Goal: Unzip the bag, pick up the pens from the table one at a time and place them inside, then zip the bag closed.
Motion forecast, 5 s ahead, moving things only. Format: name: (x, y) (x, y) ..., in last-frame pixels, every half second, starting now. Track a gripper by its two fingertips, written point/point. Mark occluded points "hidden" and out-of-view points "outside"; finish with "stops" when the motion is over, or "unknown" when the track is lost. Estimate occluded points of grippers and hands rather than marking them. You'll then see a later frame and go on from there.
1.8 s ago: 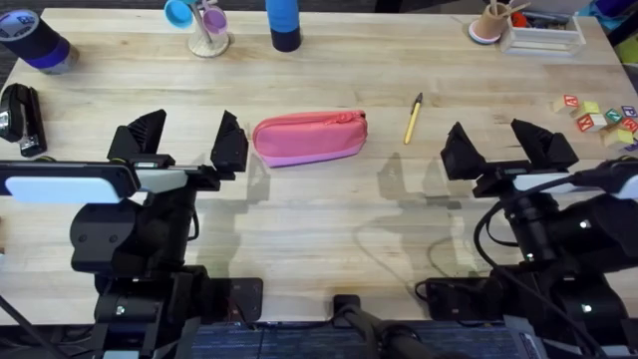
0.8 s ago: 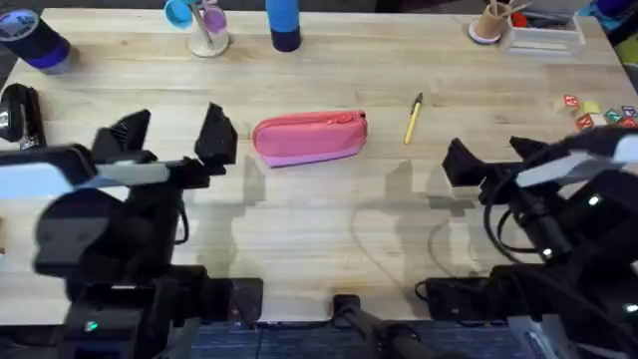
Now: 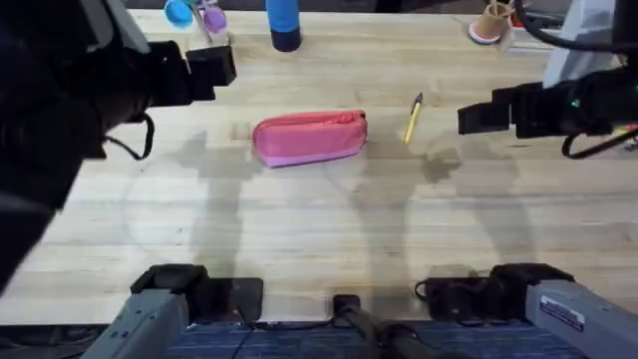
robot's left gripper: (157, 64)/(218, 59) (176, 70)/(232, 65) (228, 119)/(272, 140) (242, 119)/(266, 163) (246, 103)/(267, 147) (258, 111)/(277, 149) (275, 122)/(280, 133) (278, 128)/(278, 128) stops
robot's right gripper: (475, 121)/(532, 114) (474, 119)/(532, 113) (475, 121)/(532, 110) (475, 122)/(532, 110) (475, 122)/(532, 111) (475, 121)/(532, 110) (475, 121)/(532, 109) (452, 101)/(502, 91) (387, 100)/(426, 81) (370, 101)/(408, 75) (378, 115)/(396, 52)

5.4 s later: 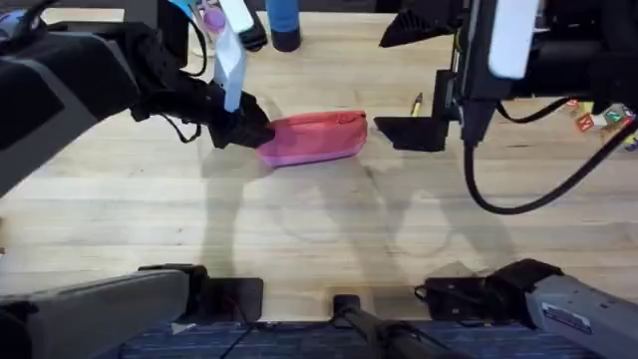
robot's right gripper: (379, 116)/(384, 46) (366, 139)/(362, 81) (351, 135)/(346, 90) (348, 121)/(346, 107) (345, 115)/(345, 115) (327, 117)/(327, 117) (283, 119)/(283, 119) (260, 120)/(260, 120) (271, 134)/(266, 80) (300, 112)/(305, 53) (315, 108)/(323, 51)

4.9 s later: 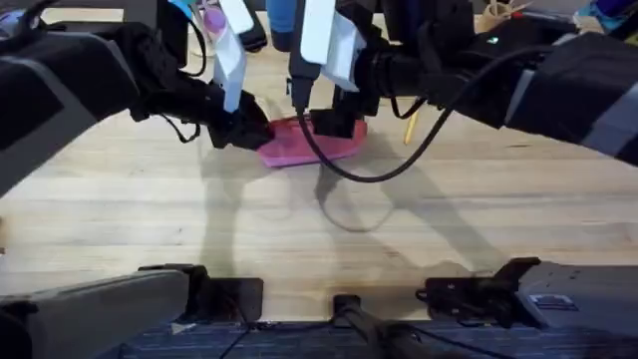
robot's left gripper: (276, 126)/(279, 131) (269, 110)/(287, 147) (261, 94)/(285, 131) (242, 88)/(274, 140) (236, 84)/(270, 140) stops
robot's right gripper: (314, 109)/(322, 52) (318, 114)/(326, 59) (318, 116)/(333, 62) (331, 87)/(354, 35) (328, 91)/(350, 49) (340, 96)/(363, 54) (352, 73)/(352, 73) (346, 76)/(346, 76) (334, 63)/(334, 63) (325, 108)/(325, 108) (321, 116)/(321, 116)

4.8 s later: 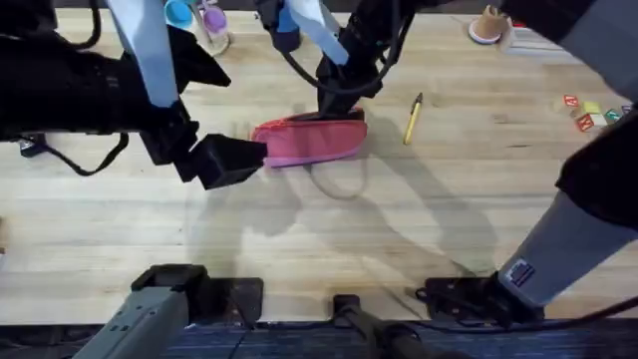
robot's right gripper: (323, 112)/(323, 112) (318, 118)/(318, 118) (317, 130)/(316, 129) (320, 147)/(312, 111) (323, 141)/(323, 105) (350, 112)/(367, 76) (390, 78)/(431, 55) (422, 59)/(475, 56) (403, 86)/(448, 95) (389, 108)/(430, 120) (408, 116)/(421, 121)

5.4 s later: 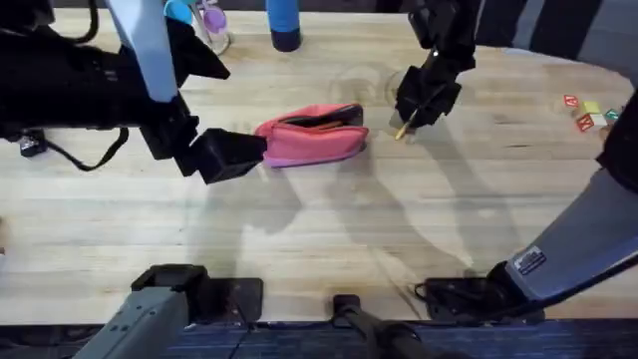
yellow pen: (413, 118) (404, 86) (385, 68) (348, 90) (332, 118) (322, 124) (316, 125) (315, 126) (316, 129) (318, 131) hidden
robot's left gripper: (234, 76)/(269, 134) (234, 76)/(269, 134) (234, 76)/(269, 134) (234, 76)/(269, 134) (234, 76)/(269, 134) (234, 76)/(269, 134) (229, 77)/(264, 134) (218, 77)/(257, 133) (175, 87)/(223, 140) (178, 93)/(223, 147) (191, 104)/(224, 152)
robot's right gripper: (415, 119)/(415, 119) (407, 84)/(407, 84) (395, 71)/(395, 71) (358, 92)/(358, 92) (348, 121)/(347, 121) (340, 118)/(340, 118) (324, 124)/(324, 124) (319, 126)/(319, 126) (320, 132)/(320, 132) (324, 153)/(314, 113) (323, 147)/(316, 103)

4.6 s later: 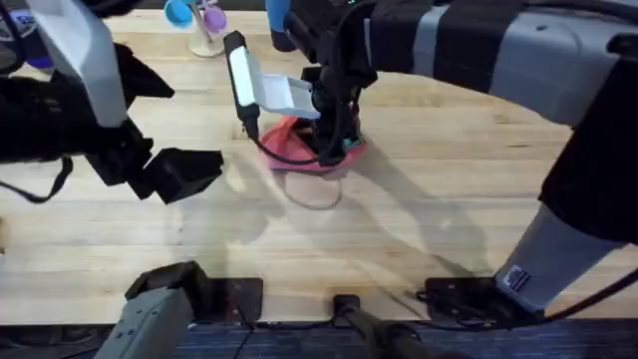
robot's left gripper: (180, 95)/(224, 149) (194, 100)/(224, 146) (211, 114)/(225, 160) (209, 114)/(219, 157) (216, 119)/(224, 159) stops
robot's right gripper: (324, 153)/(314, 113) (322, 136)/(320, 89) (319, 115)/(348, 71) (270, 133)/(315, 109) (257, 136)/(312, 124) (248, 129)/(309, 123) (246, 134)/(304, 131) (242, 144)/(295, 140) (250, 140)/(284, 138) (267, 132)/(283, 132) (276, 132)/(276, 132)

